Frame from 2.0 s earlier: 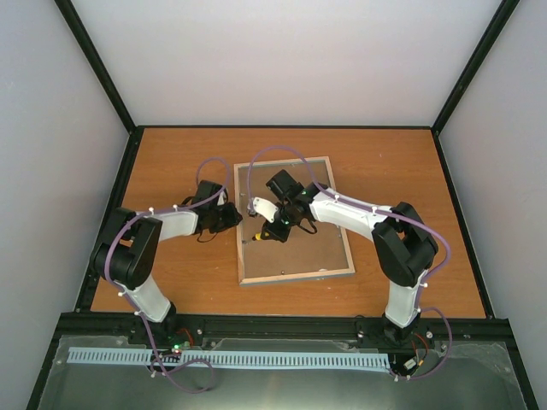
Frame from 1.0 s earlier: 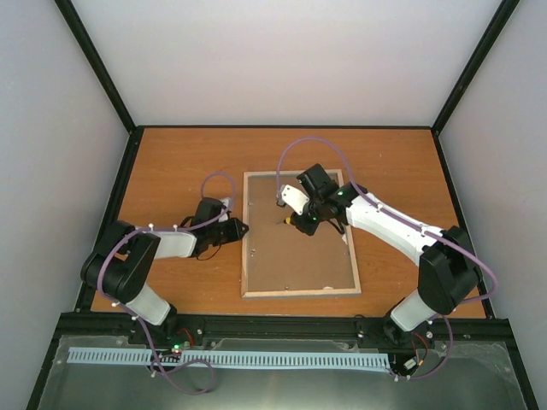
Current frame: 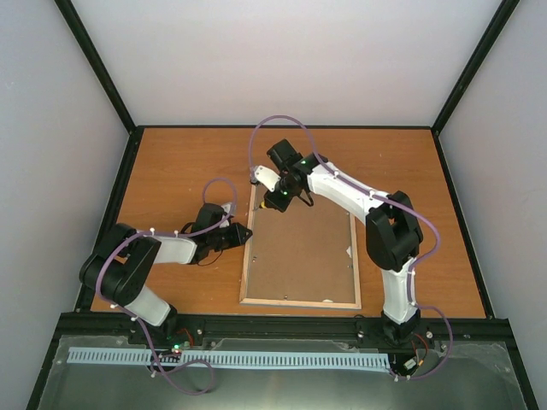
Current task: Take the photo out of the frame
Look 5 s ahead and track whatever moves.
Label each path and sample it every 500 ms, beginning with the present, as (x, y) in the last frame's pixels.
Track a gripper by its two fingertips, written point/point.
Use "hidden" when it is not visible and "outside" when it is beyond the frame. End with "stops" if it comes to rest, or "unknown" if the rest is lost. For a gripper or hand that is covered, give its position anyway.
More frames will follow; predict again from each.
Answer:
wooden picture frame: (301, 241) (301, 241) (301, 241) (301, 241) (301, 241) (301, 241) (301, 241) (301, 238) (302, 227) (305, 219) (307, 234)
yellow-handled screwdriver: (266, 204) (267, 207) (267, 204) (269, 200) (279, 200) (294, 209) (295, 238) (294, 242) (295, 242) (302, 243) (313, 247)
robot's left gripper: (248, 235)/(251, 234) (248, 235)/(251, 234) (248, 235)/(251, 234) (248, 235)/(251, 234) (248, 235)/(251, 234) (245, 235)/(252, 233) (241, 247)/(250, 245) (245, 284)/(252, 283) (243, 265)/(247, 264) (247, 250)/(251, 250) (236, 255)/(240, 255)
robot's right gripper: (267, 206)/(269, 201) (268, 208)/(271, 204) (270, 206)/(272, 202) (272, 201)/(275, 197) (278, 203)/(281, 199) (300, 212)/(303, 208) (300, 240)/(301, 235) (299, 243)/(300, 238) (299, 244)/(300, 239) (305, 239)/(306, 234) (319, 248)/(320, 243)

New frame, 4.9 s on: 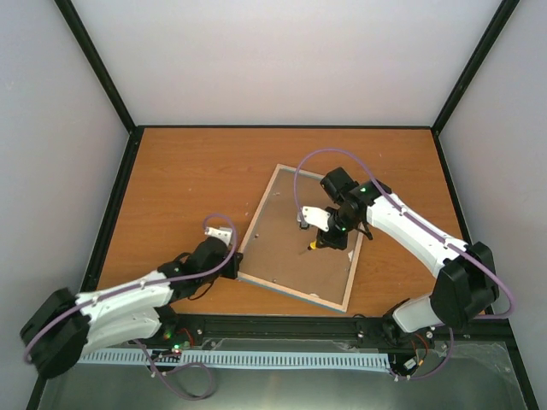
yellow-handled screwdriver: (315, 244) (306, 264) (300, 271) (300, 269) (297, 267) (290, 260) (294, 263) (296, 268) (292, 266) (290, 264) (291, 262)
robot's right gripper: (318, 245)/(319, 240) (311, 264)/(311, 259) (303, 271)/(303, 266) (304, 266)/(304, 261) (300, 269)/(300, 264) (290, 258)/(290, 253) (299, 262)/(299, 257) (299, 267)/(299, 262) (294, 265)/(294, 260) (294, 262)/(294, 258) (296, 260)/(296, 255)

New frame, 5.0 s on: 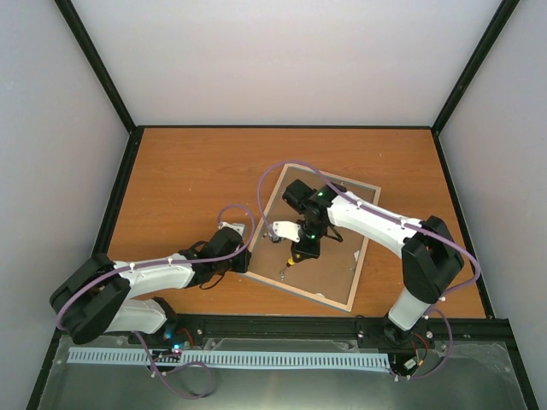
yellow-handled screwdriver: (291, 261) (307, 242) (339, 197) (359, 185) (358, 181) (355, 179) stops
robot's right gripper: (296, 260)/(296, 255) (299, 253)/(300, 248) (338, 196)/(341, 192) (360, 188)/(364, 185) (359, 184)/(363, 181) (356, 181)/(360, 178) (353, 182)/(357, 179) (353, 182)/(356, 179) (347, 184)/(351, 181) (350, 182)/(354, 179) (352, 182)/(356, 179)

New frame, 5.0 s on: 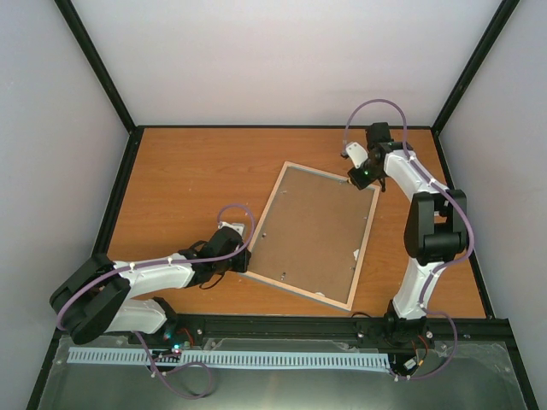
wooden picture frame: (315, 231) (315, 231) (314, 231) (314, 231) (313, 231) (305, 206) (304, 205) (305, 205) (309, 216) (309, 240) (307, 254)
yellow-handled screwdriver: (352, 180) (354, 179) (351, 179) (344, 181) (341, 188) (341, 206) (371, 165) (378, 162) (366, 184) (340, 211) (316, 240)
robot's left gripper: (245, 253)/(249, 254) (245, 253)/(249, 254) (245, 253)/(249, 254) (245, 253)/(249, 254) (244, 252)/(248, 252) (225, 207)/(240, 205) (253, 261)/(268, 258) (258, 259)/(273, 253) (267, 250)/(276, 246) (253, 248)/(261, 247) (232, 240)/(234, 240)
robot's right gripper: (353, 182)/(357, 179) (357, 179)/(361, 176) (352, 181)/(356, 178) (343, 184)/(346, 181) (343, 190)/(347, 188) (343, 208)/(347, 205) (377, 159)/(382, 157) (376, 164)/(380, 161) (384, 181)/(388, 179) (378, 196)/(382, 193) (323, 244)/(323, 239)

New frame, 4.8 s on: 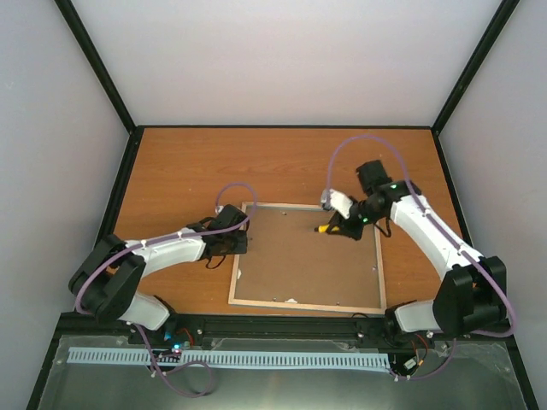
yellow-handled screwdriver: (323, 228) (301, 263) (293, 281) (290, 284) (284, 282) (278, 276) (288, 282) (291, 283) (291, 277) (289, 277) (281, 274)
robot's left gripper: (237, 241)/(239, 241) (229, 235)/(238, 235) (227, 267)/(239, 265) (234, 267)/(239, 266) stops
robot's right gripper: (328, 231)/(330, 227) (307, 264)/(306, 259) (300, 282)/(299, 277) (296, 285)/(295, 280) (291, 282)/(291, 277) (280, 275)/(279, 270) (295, 280)/(294, 275) (297, 282)/(296, 277) (296, 276)/(295, 271) (292, 276)/(291, 272) (283, 271)/(282, 267)

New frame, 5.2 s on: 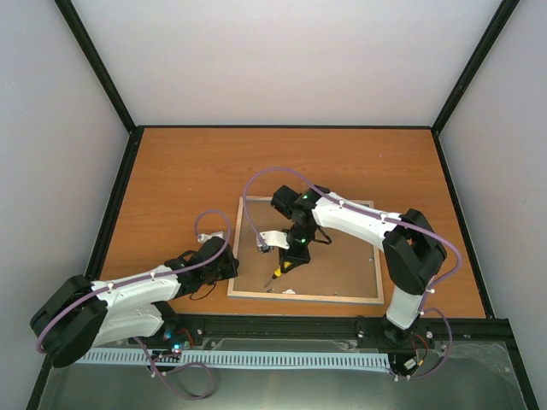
yellow-handled screwdriver: (278, 272) (281, 275) (280, 273) (286, 270) (288, 272) (287, 277) (280, 271) (282, 263) (322, 253) (348, 270) (350, 277)
robot's right gripper: (283, 271)/(282, 266) (286, 274)/(285, 270) (286, 271)/(286, 266) (291, 265)/(290, 261) (294, 273)/(294, 268) (291, 276)/(290, 272) (284, 271)/(284, 266) (286, 263)/(286, 258) (333, 251)/(334, 247) (356, 272)/(356, 267) (358, 278)/(357, 273)

